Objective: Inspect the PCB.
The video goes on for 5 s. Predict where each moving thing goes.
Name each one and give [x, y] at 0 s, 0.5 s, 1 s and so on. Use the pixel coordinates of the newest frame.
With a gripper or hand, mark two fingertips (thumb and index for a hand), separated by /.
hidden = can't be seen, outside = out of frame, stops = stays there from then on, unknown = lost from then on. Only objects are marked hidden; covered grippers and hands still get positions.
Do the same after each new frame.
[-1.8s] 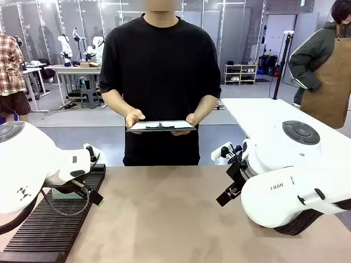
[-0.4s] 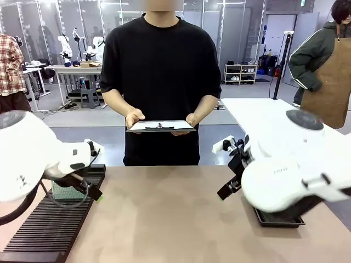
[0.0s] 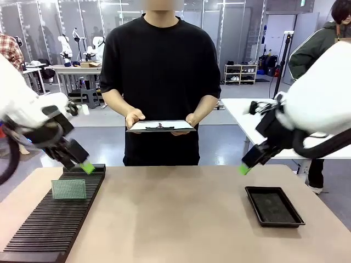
robot's left gripper: [94, 174]/[76, 169] [38, 140]/[34, 149] outside outside outside outside [6, 172]/[9, 160] [22, 185]/[29, 164] [23, 185]/[31, 164] [17, 185]/[35, 166] [31, 179]/[47, 164]
robot's right gripper: [257, 165]/[239, 174] [299, 153]/[288, 152] outside [349, 165]/outside outside stops

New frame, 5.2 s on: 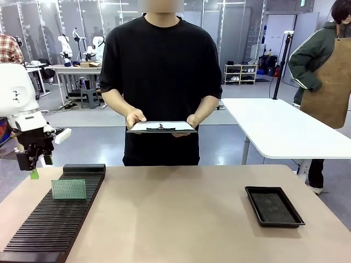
green circuit board: [69, 189] [69, 189] [69, 189] [69, 189] [68, 187] [68, 177] [68, 166] [77, 154] [95, 149] [104, 154] [103, 157]
clipboard with white paper: [162, 127] [162, 127] [163, 127] [164, 127] [165, 126] [167, 126] [168, 126] [169, 126] [169, 127] [168, 128] [165, 128]
purple pen: [161, 126] [161, 126] [162, 126] [163, 126] [164, 125] [166, 125] [167, 125] [168, 125] [167, 126] [167, 127] [164, 127]
hand on the left: [145, 120]/[141, 134] [145, 120]/[141, 134] [146, 120]/[142, 134] [147, 120]/[142, 134] [148, 120]/[143, 134] [149, 120]/[144, 133] [150, 120]/[145, 133] [149, 121]/[146, 133] [143, 124]/[145, 134] [142, 126]/[144, 136] [141, 127]/[142, 136]
hand on the right: [189, 123]/[173, 134] [189, 123]/[173, 134] [189, 123]/[173, 134] [190, 123]/[174, 134] [191, 123]/[175, 134] [191, 122]/[175, 133] [191, 122]/[175, 132] [192, 122]/[177, 132] [191, 122]/[180, 133] [182, 121]/[183, 133] [180, 121]/[180, 133]
robot's left gripper: [35, 178]/[50, 165] [45, 184]/[55, 172] [51, 187]/[59, 175] [58, 193]/[61, 188] [57, 195]/[58, 193] [57, 195]/[57, 194] [56, 181]/[56, 181] [67, 165]/[67, 165] [94, 160]/[94, 160] [103, 162]/[104, 162] [103, 164]/[103, 165]

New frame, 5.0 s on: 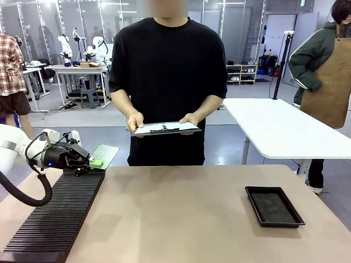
green circuit board: [103, 157] [103, 157] [103, 157] [103, 157] [103, 157] [103, 157] [103, 157] [104, 157] [106, 155] [111, 153] [121, 131]
clipboard with white paper: [165, 128] [167, 127] [167, 128] [180, 124] [187, 112] [179, 116] [177, 120] [175, 123] [174, 126] [177, 129] [179, 130]
purple pen: [164, 127] [166, 126] [166, 127] [178, 123] [181, 109] [179, 114] [177, 118] [176, 122] [174, 126] [176, 130] [177, 131]
hand on the left: [141, 127]/[142, 136] [143, 124]/[143, 133] [140, 123]/[138, 128] [117, 134]/[134, 135] [101, 146]/[117, 147] [103, 148]/[109, 150] [103, 148]/[112, 148] [104, 148]/[114, 146] [107, 146]/[116, 144] [112, 144]/[117, 145] [123, 123]/[119, 128]
hand on the right: [180, 121]/[180, 133] [183, 122]/[184, 133] [186, 123]/[191, 133] [194, 119]/[197, 127] [194, 108]/[184, 113] [187, 110]/[185, 120] [186, 113]/[185, 122] [186, 116]/[186, 124] [188, 118]/[190, 126] [191, 121]/[195, 129] [192, 122]/[197, 130]
robot's left gripper: [103, 164]/[103, 165] [103, 164]/[103, 165] [103, 164]/[103, 165] [103, 164]/[103, 165] [103, 164]/[103, 165] [103, 164]/[103, 165] [103, 164]/[103, 165] [103, 164]/[103, 165] [103, 162]/[103, 167] [99, 155]/[101, 171] [97, 154]/[100, 172]

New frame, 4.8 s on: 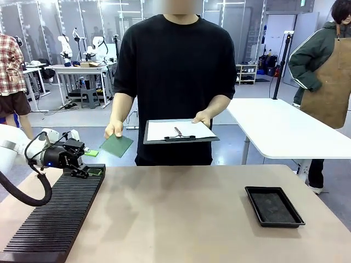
green circuit board: [116, 145] [128, 110] [157, 92] [175, 97] [176, 99] [175, 99] [174, 100] [184, 96] [198, 92] [208, 94] [200, 120]
clipboard with white paper: [179, 131] [178, 130] [170, 124] [170, 121] [171, 121] [171, 122] [172, 122] [179, 124] [187, 127] [193, 130] [189, 136]
purple pen: [178, 131] [176, 130] [168, 123] [168, 120] [169, 120] [170, 120] [170, 121] [178, 123] [187, 126] [193, 130] [188, 135]
hand on the left: [119, 136]/[114, 139] [130, 103]/[128, 112] [149, 85]/[150, 91] [163, 90]/[164, 96] [164, 93]/[166, 99] [163, 94]/[166, 100] [163, 95]/[166, 101] [172, 95]/[177, 101] [183, 94]/[192, 101] [192, 97]/[203, 104] [191, 118]/[197, 119]
hand on the right: [192, 122]/[197, 130] [192, 122]/[197, 130] [187, 118]/[189, 129] [187, 115]/[187, 127] [187, 115]/[188, 126] [188, 115]/[190, 126] [189, 116]/[191, 127] [195, 117]/[198, 127] [202, 119]/[205, 128] [208, 121]/[211, 129] [204, 123]/[207, 132]
robot's left gripper: [99, 155]/[101, 171] [97, 153]/[100, 172] [97, 154]/[100, 172] [97, 154]/[100, 172] [89, 135]/[92, 154] [21, 120]/[27, 149] outside outside stops

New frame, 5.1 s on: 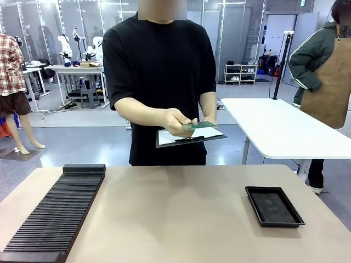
green circuit board: [199, 125] [199, 128] [203, 130] [209, 131] [214, 136] [214, 140] [212, 139] [210, 141] stops
clipboard with white paper: [188, 137] [189, 137] [191, 135] [194, 135] [197, 137] [196, 138] [195, 138] [193, 137] stops
purple pen: [187, 136] [188, 136] [189, 135] [192, 136] [195, 138] [194, 140] [193, 139] [192, 139] stops
hand on the left: [190, 122]/[196, 122] [191, 124]/[197, 123] [196, 125]/[201, 124] [201, 126]/[206, 126] [205, 130]/[202, 137] [205, 133]/[200, 142] [203, 132]/[200, 141] stops
hand on the right: [203, 123]/[206, 133] [204, 124]/[207, 133] [207, 124]/[210, 133] [209, 125]/[212, 133] [209, 129]/[214, 136] [207, 131]/[213, 138] [206, 130]/[212, 137] stops
robot's right gripper: outside [350, 167]/outside [301, 160]/[310, 138] [256, 150]/[264, 123] [237, 156]/[243, 128] [217, 160]/[223, 132] [211, 150]/[212, 145] [211, 148]/[212, 142] [211, 146]/[211, 145] stops

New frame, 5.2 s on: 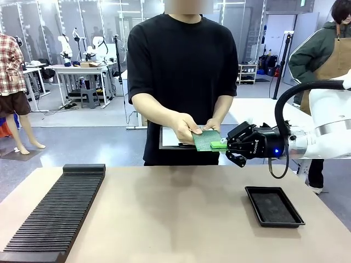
green circuit board: [209, 140] [209, 140] [209, 140] [209, 140] [220, 147] [234, 156] [248, 164] [268, 180] [272, 186] [268, 190] [264, 196]
clipboard with white paper: [191, 138] [189, 138] [185, 139] [182, 137] [178, 132] [175, 128] [171, 123] [171, 119] [167, 117] [165, 121] [164, 122]
purple pen: [190, 140] [188, 140] [184, 141] [181, 138] [178, 127] [175, 115] [171, 102] [164, 93] [157, 90] [158, 95] [159, 103]
hand on the left: [201, 132]/[197, 141] [199, 130]/[196, 144] [189, 117]/[190, 158] [171, 118]/[173, 157] [169, 113]/[171, 142] [171, 106]/[172, 125] [173, 99]/[173, 108] [164, 84]/[171, 94] [149, 74]/[161, 86] [152, 84]/[162, 96] [161, 98]/[164, 106]
hand on the right: [203, 129]/[210, 137] [201, 128]/[207, 136] [196, 127]/[202, 135] [195, 126]/[201, 134] [194, 124]/[199, 133] [193, 122]/[197, 131] [193, 119]/[195, 130] [192, 116]/[190, 124] [184, 115]/[180, 122] [180, 115]/[180, 126] [180, 116]/[181, 127]
robot's right gripper: [211, 147]/[211, 146] [211, 147]/[211, 146] [211, 147]/[211, 146] [211, 147]/[211, 146] [211, 147]/[211, 146] [213, 147]/[213, 147] [242, 167]/[242, 166] [275, 190]/[274, 190] [274, 194]/[274, 194] [269, 198]/[268, 198] [267, 204]/[265, 203]

